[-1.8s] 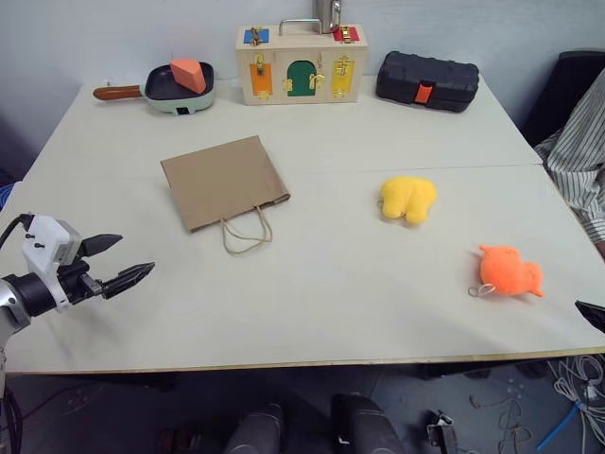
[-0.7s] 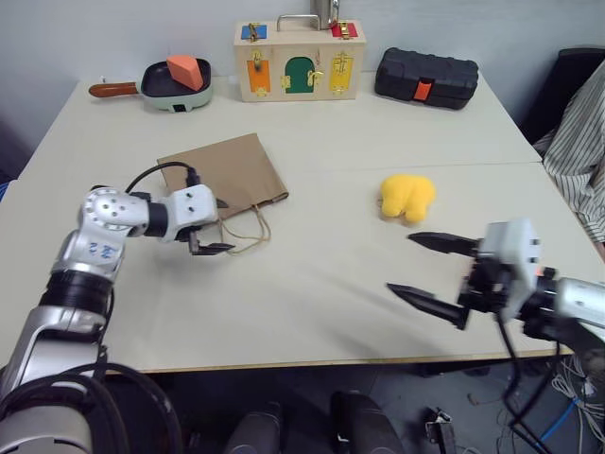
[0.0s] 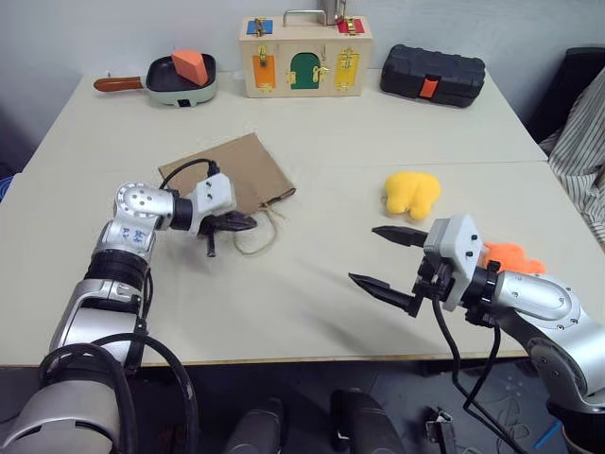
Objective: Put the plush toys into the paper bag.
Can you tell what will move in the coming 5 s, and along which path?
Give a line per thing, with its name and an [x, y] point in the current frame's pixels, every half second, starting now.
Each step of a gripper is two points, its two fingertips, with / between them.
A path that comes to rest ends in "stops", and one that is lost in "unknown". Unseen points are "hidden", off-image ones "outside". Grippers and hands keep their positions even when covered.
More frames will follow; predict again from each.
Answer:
brown paper bag: [227, 181] [280, 219] [304, 234] [298, 239] [291, 244] [286, 241] [284, 238] [275, 242] [274, 243] [277, 233] [280, 234]
yellow plush toy: [412, 194] [403, 192] [403, 192] [399, 191] [395, 190] stops
orange plush toy: [511, 268] [505, 263] [505, 263] [501, 261] [496, 259] stops
left gripper: [255, 221]/[257, 225] [318, 220]/[319, 223] [341, 205]/[342, 209] [345, 199]/[345, 202] [348, 192]/[348, 196] [347, 193]/[348, 197] [339, 165]/[340, 170] [345, 168]/[346, 172] [337, 173]/[338, 177] [330, 181]/[331, 184] [327, 186]/[328, 190]
right gripper: [372, 230]/[348, 274] [337, 234]/[334, 243] [299, 234]/[295, 240] [288, 239]/[285, 246] [278, 245]/[274, 253] [270, 242]/[267, 254] [263, 239]/[260, 251] [241, 238]/[238, 249] [249, 240]/[246, 248] [290, 236]/[289, 241] [378, 191]/[357, 204]

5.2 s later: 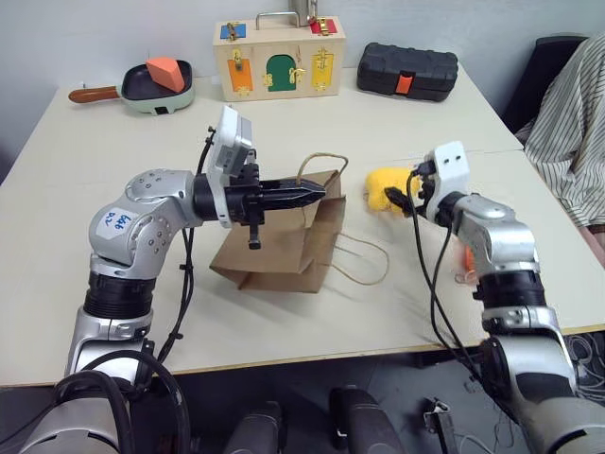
brown paper bag: [281, 235] [282, 234] [275, 230] [274, 232] [273, 236] [276, 236] [271, 238] [260, 241] [250, 244] [247, 248] [253, 250]
yellow plush toy: [392, 189] [394, 187] [354, 198] [304, 234] [310, 241] [311, 241] hidden hidden hidden hidden hidden
left gripper: [325, 188]/[326, 192] [321, 187]/[322, 191] [315, 183]/[316, 186] [321, 182]/[322, 185] [317, 181]/[318, 185] [314, 180]/[315, 184] [312, 177]/[313, 181] [310, 172]/[310, 176] [307, 167]/[308, 171] [304, 166]/[305, 170] [296, 168]/[297, 172]
right gripper: [413, 173]/[385, 189] [402, 179]/[389, 185] [363, 190]/[354, 197] [283, 222]/[279, 231] [330, 207]/[312, 236] [472, 237]/[445, 254] [448, 241]/[431, 253] [362, 229]/[351, 239] [276, 217]/[271, 225] [282, 224]/[279, 230] [323, 231]/[320, 236]

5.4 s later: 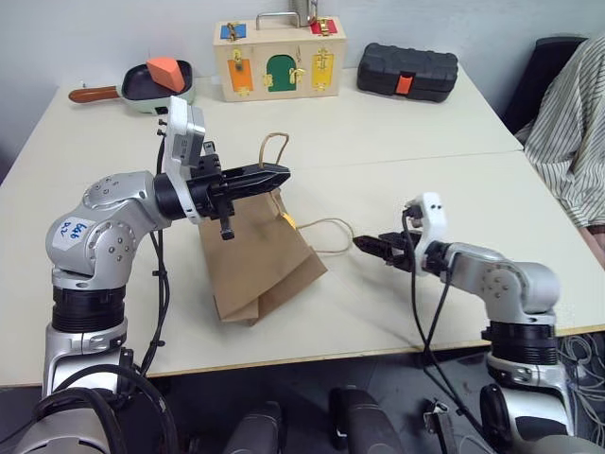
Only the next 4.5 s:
brown paper bag: [258, 253] [242, 252] [274, 226] [307, 201] [307, 201] [312, 200] [304, 194] [305, 191] [326, 200] [365, 242]
yellow plush toy: [274, 230] [260, 230] [291, 207] [320, 183] [319, 183] [325, 184] [318, 178] [317, 175] hidden hidden
orange plush toy: hidden hidden hidden [301, 203] [301, 202] [307, 201] [297, 193] [296, 188] hidden [380, 217]
left gripper: [289, 170]/[290, 174] [290, 170]/[291, 174] [296, 154]/[297, 158] [302, 142]/[302, 147] [257, 132]/[269, 151] [248, 184]/[272, 212] [267, 197]/[296, 229] [274, 189]/[301, 211] [294, 204]/[298, 207] [313, 223]/[316, 227]
right gripper: [355, 237]/[353, 240] [328, 237]/[326, 240] [346, 202]/[344, 206] [359, 172]/[357, 175] [379, 154]/[363, 177] [344, 222]/[339, 230] [307, 231]/[306, 235] [307, 233]/[305, 236] [345, 238]/[341, 250] [454, 253]/[441, 303]

